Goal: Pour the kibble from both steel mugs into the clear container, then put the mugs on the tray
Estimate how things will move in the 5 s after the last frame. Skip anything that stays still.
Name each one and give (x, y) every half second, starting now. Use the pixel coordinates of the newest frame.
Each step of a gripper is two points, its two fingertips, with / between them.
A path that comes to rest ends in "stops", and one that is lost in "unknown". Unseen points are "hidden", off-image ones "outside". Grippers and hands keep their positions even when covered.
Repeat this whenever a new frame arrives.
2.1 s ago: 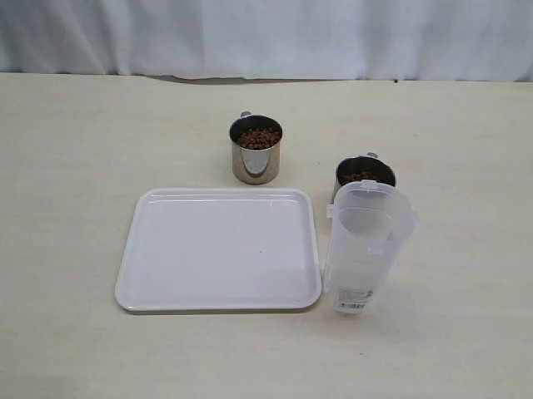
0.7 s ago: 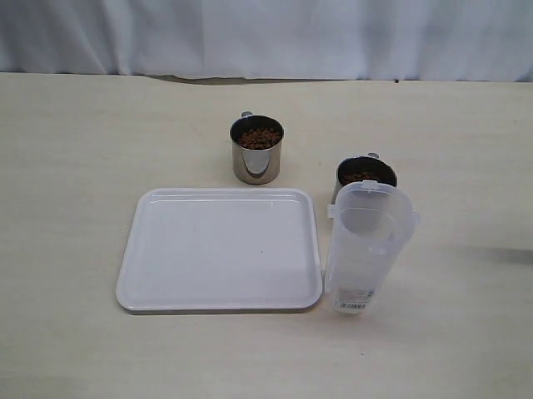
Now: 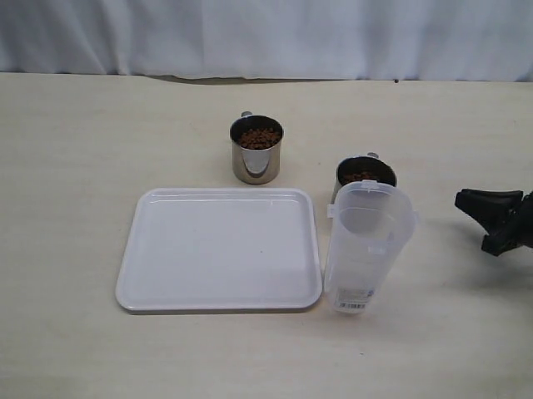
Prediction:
robot's right gripper: (458, 196)/(461, 195) (415, 210)/(419, 206) (397, 218)/(414, 200) (394, 225)/(409, 203) (394, 224)/(410, 203) (388, 215)/(411, 195) (388, 210)/(413, 191) (389, 213)/(414, 186) (372, 218)/(390, 184) (370, 219)/(388, 187) (370, 219)/(389, 190)

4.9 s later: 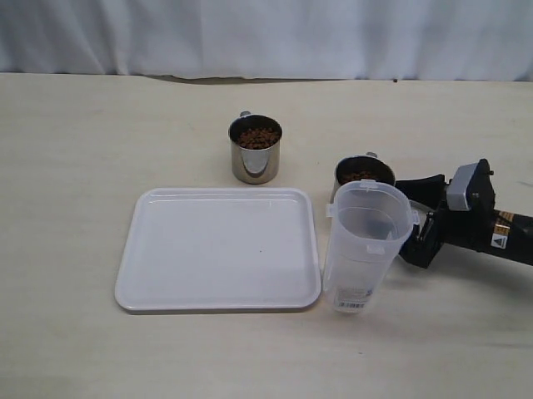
steel mug with handle: (362, 186) (362, 186) (362, 186) (360, 185) (360, 183) (361, 181) (363, 179) (375, 159) (446, 81) (480, 97) (504, 114)
robot's right gripper: (370, 219)/(389, 190) (370, 217)/(390, 189) (363, 217)/(383, 187) (355, 208)/(375, 180) (350, 203)/(372, 176) (346, 200)/(369, 175) (337, 193)/(360, 168) (341, 191)/(363, 170) (420, 96)/(450, 82) (440, 121)/(478, 100) (467, 142)/(515, 116)

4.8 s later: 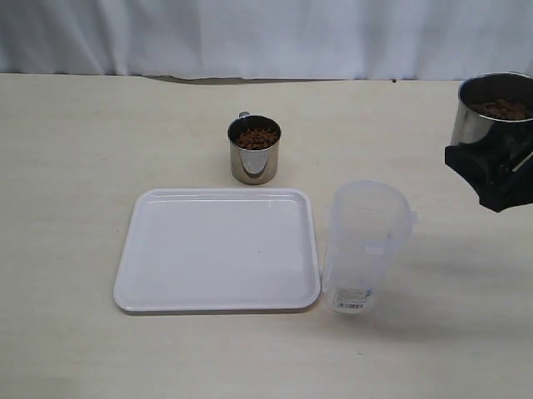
steel mug with handle: (494, 118) (518, 107) (512, 125) (512, 124) (513, 123) (514, 122) (509, 109) (501, 101) (492, 109) (485, 113) (483, 114)
robot's right gripper: (455, 146)/(498, 124) (477, 146)/(527, 116) (472, 161)/(520, 132) (470, 161)/(519, 133) (470, 161)/(519, 133) (473, 159)/(522, 131) (499, 153)/outside (471, 140)/(507, 88) (462, 147)/(490, 88) (449, 154)/(474, 93) (448, 156)/(472, 95)

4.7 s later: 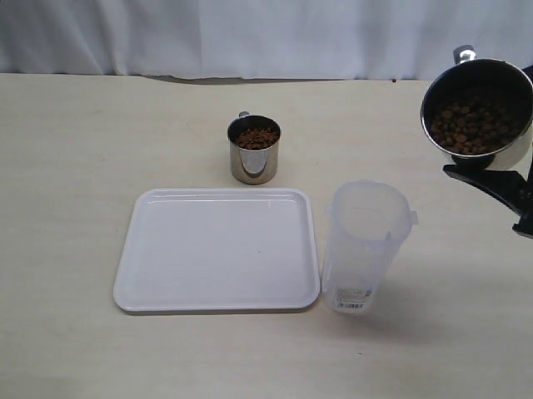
steel mug with handle: (482, 115) (484, 114) (486, 114) (485, 119) (491, 90) (440, 98) (439, 121) (433, 132) (419, 149) (417, 154) (416, 156)
robot's right gripper: (448, 156)/(472, 95) (452, 154)/(478, 94) (455, 151)/(478, 89) (455, 151)/(481, 90) (467, 120)/(497, 59) (419, 131)/(442, 69) (433, 151)/(450, 91) (429, 154)/(441, 93) (416, 161)/(418, 101) (421, 166)/(418, 109) (420, 167)/(415, 110)

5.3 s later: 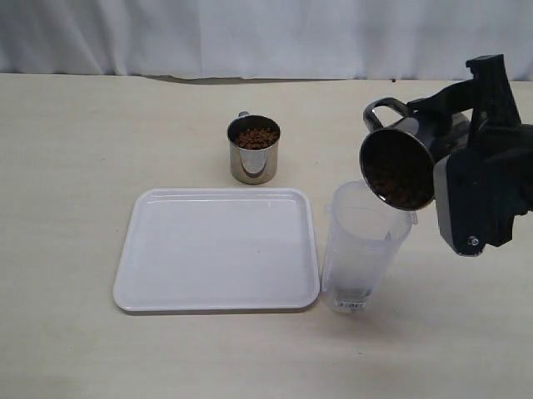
steel mug with handle: (414, 158) (411, 161) (408, 155) (405, 157) (405, 158) (405, 158) (406, 159) (405, 150) (405, 148) (404, 150) (403, 153)
robot's right gripper: (417, 168)/(411, 112) (413, 171)/(405, 114) (413, 162)/(404, 106) (407, 164)/(396, 108) (408, 163)/(395, 109) (410, 162)/(394, 109) (414, 159)/(394, 110) (411, 146)/(392, 96) (412, 145)/(391, 97) (408, 146)/(384, 101) (407, 145)/(381, 103)

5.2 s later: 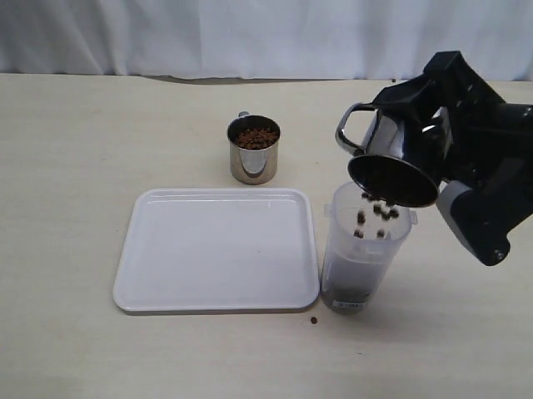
steel mug with handle: (402, 155) (397, 150) (399, 150) (395, 150) (396, 149) (396, 147) (396, 142) (395, 137) (390, 134) (386, 133) (386, 153)
robot's right gripper: (407, 145)/(380, 103) (399, 137)/(372, 96) (401, 133)/(370, 100) (395, 131)/(363, 102) (396, 129)/(362, 103) (396, 126)/(362, 101) (397, 112)/(362, 89) (392, 99)/(355, 86) (389, 91)/(350, 89) (383, 88)/(345, 88) (382, 106)/(344, 110)

